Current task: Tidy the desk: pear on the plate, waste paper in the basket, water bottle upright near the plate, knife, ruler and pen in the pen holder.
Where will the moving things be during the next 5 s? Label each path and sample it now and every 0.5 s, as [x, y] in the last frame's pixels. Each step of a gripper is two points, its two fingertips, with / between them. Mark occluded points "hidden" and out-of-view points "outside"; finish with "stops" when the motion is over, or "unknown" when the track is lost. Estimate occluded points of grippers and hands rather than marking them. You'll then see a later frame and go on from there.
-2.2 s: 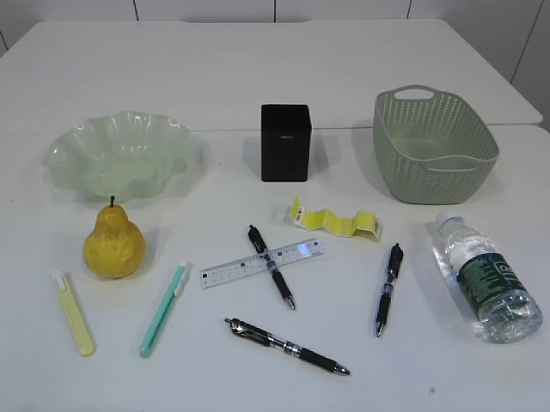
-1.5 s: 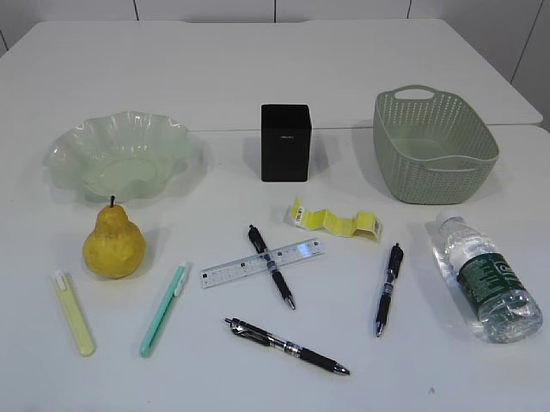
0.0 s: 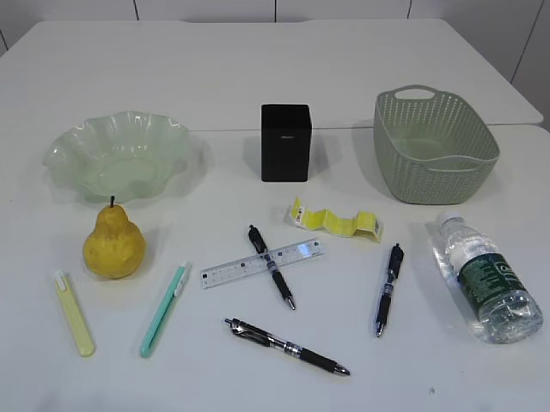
yellow pear: [113, 244] [113, 244] [113, 244] [113, 244] [113, 244] [113, 244] [113, 244] [113, 241] [110, 218] [108, 197] [110, 183]
robot's left gripper: outside outside outside outside/[19, 132] [82, 170]/[118, 178] [91, 192]/[125, 201] [98, 207]/[131, 216] [107, 222]/[136, 229] [108, 224]/[129, 229] [103, 128]/[125, 134] [93, 107]/[114, 112]
robot's right gripper: outside outside [546, 188]/outside [502, 164]/[544, 158] [494, 168]/[535, 163] [494, 169]/[535, 164] [493, 171]/[534, 166] [492, 172]/[533, 167] [492, 171]/[533, 166] [492, 171]/[533, 165] [487, 173]/[528, 169]

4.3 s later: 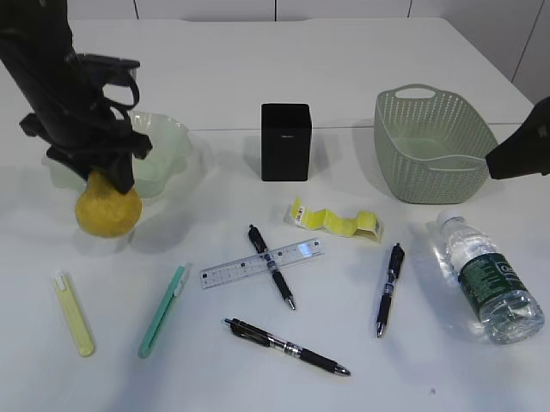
yellow pear: [107, 203] [109, 188] [111, 173] [113, 159] stops
robot's left gripper: [106, 177]/[127, 182] [94, 91]/[116, 97] [97, 130]/[116, 134] [109, 140]/[130, 143] [95, 130]/[129, 135] [68, 124]/[105, 130] [37, 147]/[77, 154] outside/[33, 223] outside/[16, 248] outside/[16, 243] outside/[19, 239]
robot's right gripper: [492, 171]/[533, 166] [491, 171]/[531, 166] [481, 183]/[520, 180] [476, 192]/[515, 189] [476, 191]/[515, 187] [479, 199]/[518, 195] [491, 188]/[529, 182] [471, 195]/[506, 175] [420, 162]/[450, 145] [392, 165]/[417, 143] [350, 178]/[368, 151]

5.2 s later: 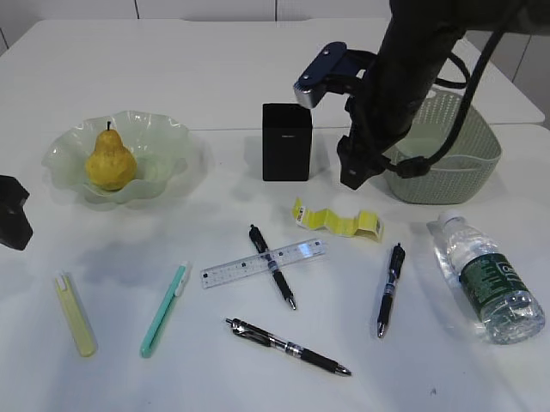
crumpled yellow paper strip: [336, 221] [336, 221] [336, 221] [336, 221] [336, 220] [340, 217] [347, 211] [343, 188] [353, 131] [405, 87] [425, 102]
robot's left gripper: outside/[18, 240] outside/[21, 235] stops
robot's right gripper: [348, 183]/[362, 156] [366, 208]/[373, 181] [368, 229]/[374, 199] [364, 235]/[370, 203] [363, 239]/[369, 209] [364, 229]/[366, 216] [366, 224]/[366, 223] [354, 195]/[354, 195] [348, 135]/[348, 135] [437, 86]/[437, 86] [432, 110]/[432, 110]

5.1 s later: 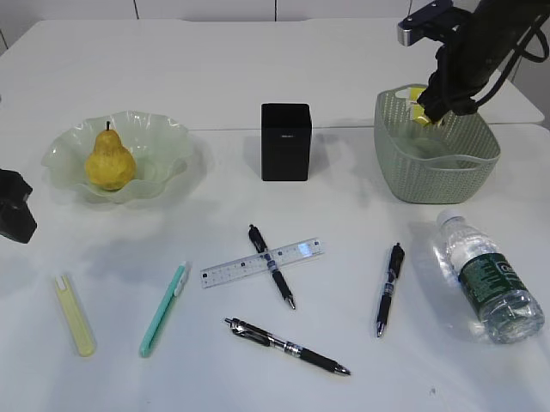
crumpled yellow paper strip: [424, 109] [446, 163] [449, 166] [449, 166] [449, 166] hidden hidden hidden hidden hidden hidden
robot's left gripper: outside/[23, 233] outside/[22, 235] outside/[22, 236] outside/[18, 242] outside/[19, 247] outside/[21, 247] outside/[21, 247] outside/[21, 247] outside/[22, 249] outside/[22, 249] outside/[25, 243]
robot's right gripper: [432, 114]/[433, 114] [423, 130]/[445, 121] [444, 113]/[473, 110] [459, 67]/[492, 68] [529, 168]/outside outside outside [516, 212]/outside [471, 226]/[517, 220] [455, 235]/[497, 228] [450, 254]/[492, 246]

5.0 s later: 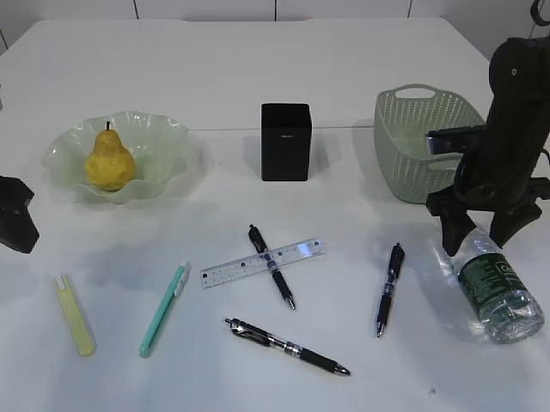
clear water bottle with green label: [489, 278] [489, 278] [489, 278] [508, 248] [539, 229] [451, 207] [362, 141] [292, 73] [292, 73] [295, 67] [298, 62]
robot's left gripper: outside/[25, 244] outside/[26, 241] outside/[26, 241] outside/[26, 241] outside/[26, 241] outside/[26, 241] outside/[27, 241] outside/[36, 228] [31, 173]/[69, 171] [78, 171]/[112, 174] [162, 118]/[187, 128]
robot's right gripper: [451, 252]/[492, 245] [447, 263]/[488, 256] [452, 262]/[484, 256] [465, 232]/[498, 226] [515, 206]/outside [407, 196]/[438, 182] [276, 75]/[301, 64] [253, 10]/[279, 4] [253, 11]/[278, 4] [257, 7]/[284, 0] [260, 1]/outside

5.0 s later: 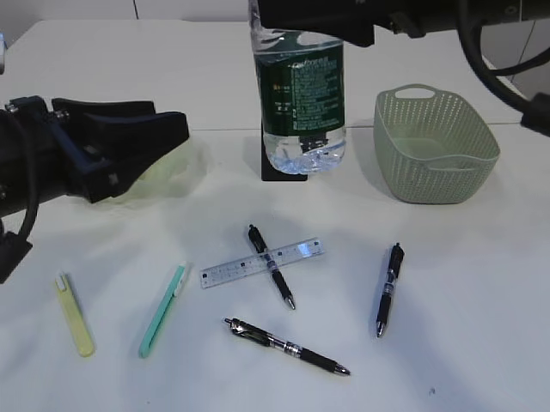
clear water bottle with green label: [298, 62] [293, 64] [287, 66] [283, 66] [280, 67] [279, 69] [279, 70] [260, 69] [210, 70] [161, 70] [157, 69]
robot's left gripper: [162, 118]/[187, 128] [185, 93]/[209, 111] [226, 78]/[243, 93] [257, 85]/[274, 95] [279, 79]/[297, 90] [308, 88]/[332, 102] [314, 81]/[332, 93] [291, 81]/[305, 92] [228, 79]/[241, 86] [187, 83]/[202, 92] [177, 67]/[195, 80]
robot's right gripper: [260, 1]/outside outside [248, 7]/outside outside [238, 2]/outside [236, 2]/outside [236, 4]/outside outside [267, 79]/[297, 55] [435, 201]/[480, 177] [478, 203]/[526, 174]

